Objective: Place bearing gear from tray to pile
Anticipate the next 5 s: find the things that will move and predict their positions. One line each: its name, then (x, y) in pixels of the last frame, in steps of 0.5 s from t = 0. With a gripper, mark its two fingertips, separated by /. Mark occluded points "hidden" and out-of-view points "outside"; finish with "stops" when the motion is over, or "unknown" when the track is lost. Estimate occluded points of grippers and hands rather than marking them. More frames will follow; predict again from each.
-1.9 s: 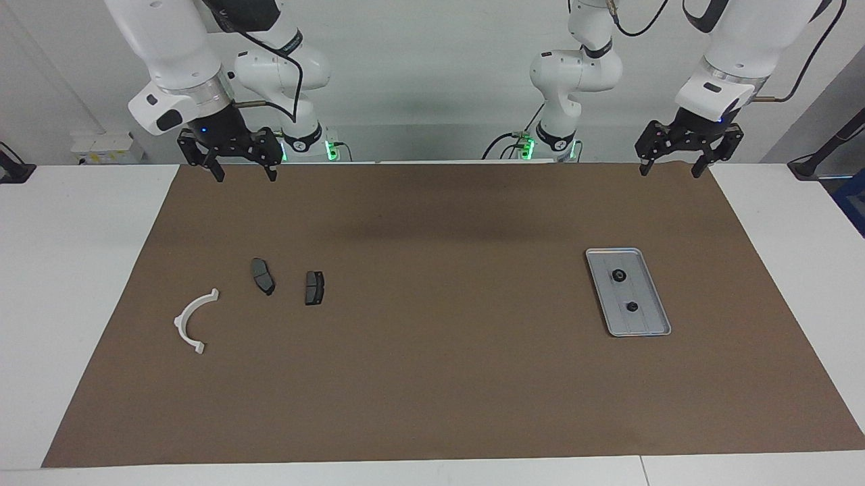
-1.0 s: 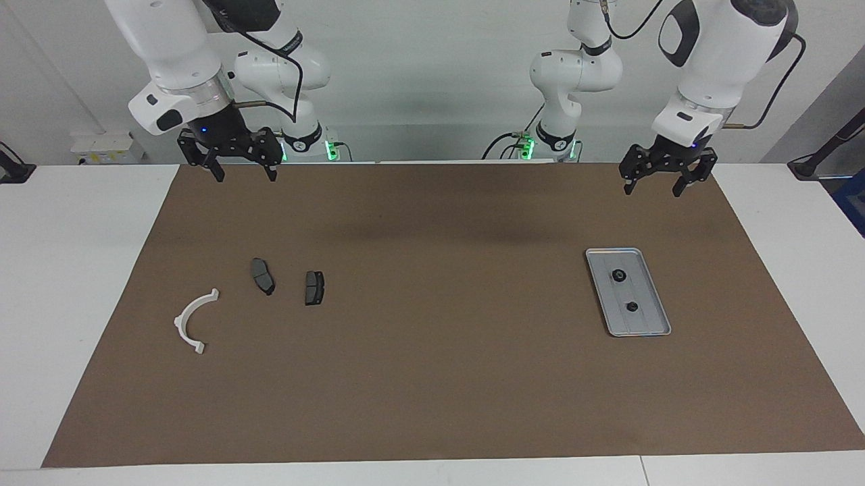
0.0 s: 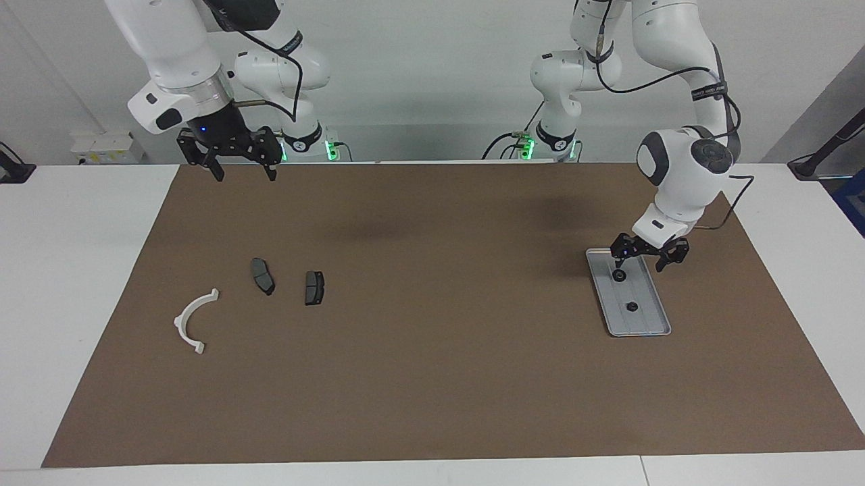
larger black bearing gear: (619, 275) (619, 275) (619, 275) (619, 275) (619, 275) (621, 274) (595, 268) (519, 263) (465, 266) stops
robot's left gripper: (621, 266)/(658, 269) (612, 265)/(648, 267) (608, 267)/(642, 269) (605, 272)/(639, 273) (606, 274)/(632, 275) (612, 277)/(625, 277) (578, 269)/(592, 268) (476, 254)/(489, 250) (459, 276)/(471, 271) stops
robot's right gripper: (223, 178)/(271, 177) (223, 181)/(271, 180) (237, 212)/(283, 211) (268, 248)/(310, 248) (274, 272)/(315, 273) (274, 272)/(315, 273) (272, 272)/(314, 273) (271, 273)/(312, 274) stops

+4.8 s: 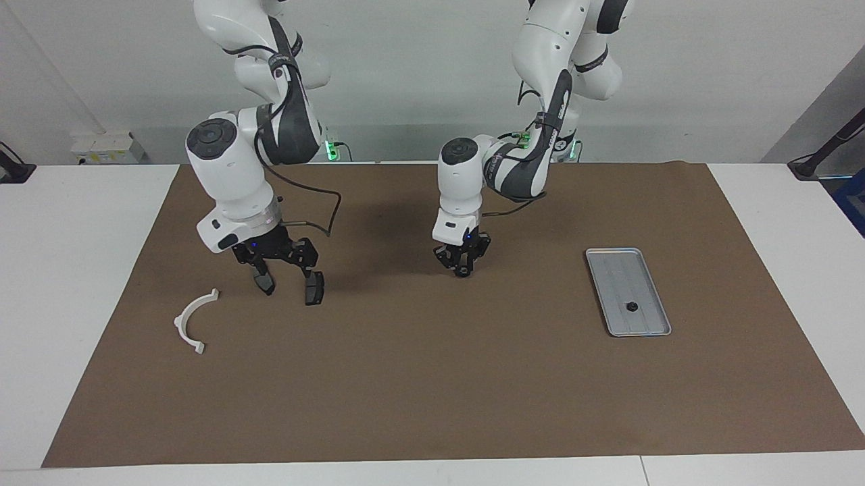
robot's left gripper: (457, 275)/(468, 271) (452, 275)/(471, 268) (451, 279)/(484, 269) (545, 293)/(583, 285) (606, 284)/(646, 282) (630, 281)/(667, 280) (625, 291)/(661, 291) (635, 297)/(670, 296) (626, 297)/(660, 296) stops
robot's right gripper: (266, 273)/(307, 275) (267, 273)/(307, 275) (279, 270)/(319, 273) (353, 256)/(389, 265) (413, 247)/(447, 260) (449, 258)/(480, 275) (458, 267)/(489, 284) (453, 269)/(483, 286) (453, 270)/(482, 286) (459, 274)/(477, 285) (463, 277)/(474, 283)

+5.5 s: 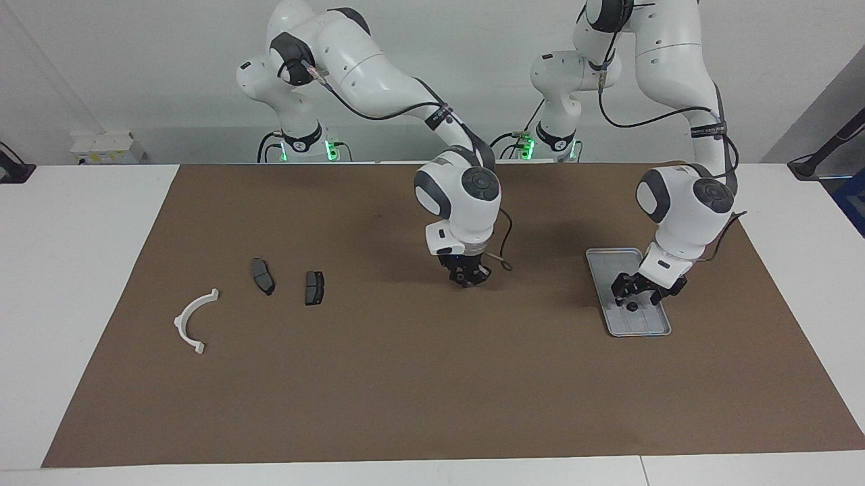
larger black bearing gear: (461, 278) (360, 269) (259, 304) (251, 331) (249, 350) stops
smaller black bearing gear: (631, 306) (631, 306) (631, 306) (631, 306) (631, 306) (595, 302) (523, 287) (458, 272) stops
robot's left gripper: (621, 305)/(654, 304) (622, 306)/(651, 305) (620, 306)/(649, 304) (623, 307)/(645, 306) (629, 308)/(638, 307) (624, 304)/(633, 303) (486, 280)/(495, 277) (455, 277)/(463, 274) (453, 277)/(461, 274) (452, 278)/(460, 275) (443, 281)/(471, 270)
robot's right gripper: (439, 277)/(451, 284) (351, 270)/(366, 275) (255, 307)/(272, 307) (247, 339)/(263, 337) (241, 355)/(256, 354) (238, 358)/(253, 356) (224, 350)/(265, 346) (215, 313)/(261, 308) (219, 296)/(265, 292) (244, 289)/(288, 289) (253, 288)/(297, 288)

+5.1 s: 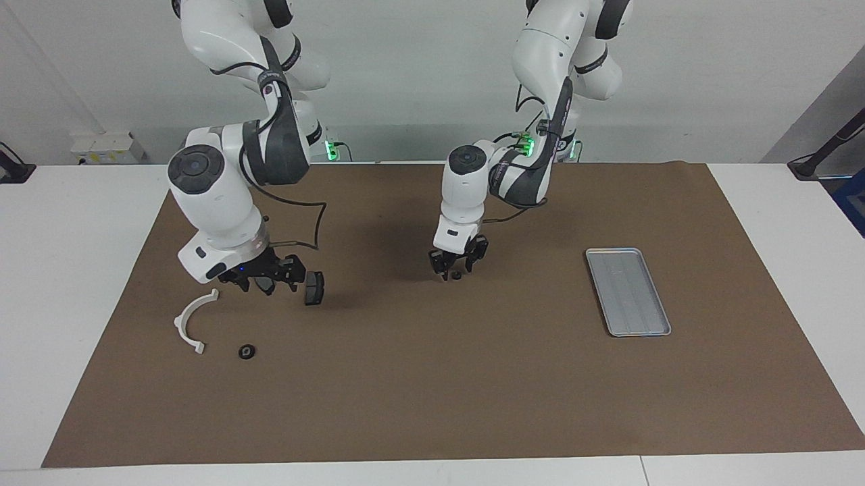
smaller black bearing gear: (457, 275) (457, 275) (457, 275) (457, 275) (457, 275) (457, 275) (457, 275) (457, 277) (434, 281) (359, 298) (297, 330)
robot's left gripper: (448, 282)/(477, 272) (536, 276)/(571, 267) (613, 240)/(653, 235) (657, 186)/(700, 182) (660, 171)/(704, 167) (680, 173)/(723, 169) (673, 170)/(720, 167) (669, 168)/(715, 166) stops
robot's right gripper: (258, 286)/(302, 288) (338, 262)/(375, 277) (398, 247)/(428, 267) (437, 249)/(465, 269) (443, 264)/(471, 285) (444, 269)/(471, 289) (446, 271)/(470, 289) (454, 279)/(461, 284) (445, 279)/(452, 284) (347, 294)/(357, 297) (293, 330)/(303, 331)

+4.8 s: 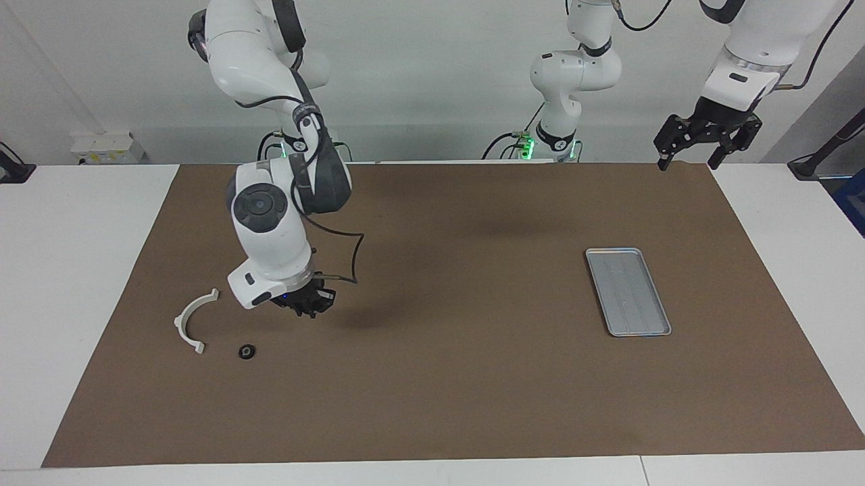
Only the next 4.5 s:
smaller black bearing gear: (305, 313) (290, 339) (285, 347) stops
robot's right gripper: (300, 315)/(311, 317) (288, 342)/(298, 343) (280, 352)/(290, 352) (265, 348)/(303, 348) (256, 337)/(298, 337) (240, 297)/(286, 298) (239, 190)/(288, 192) (230, 176)/(278, 178) stops

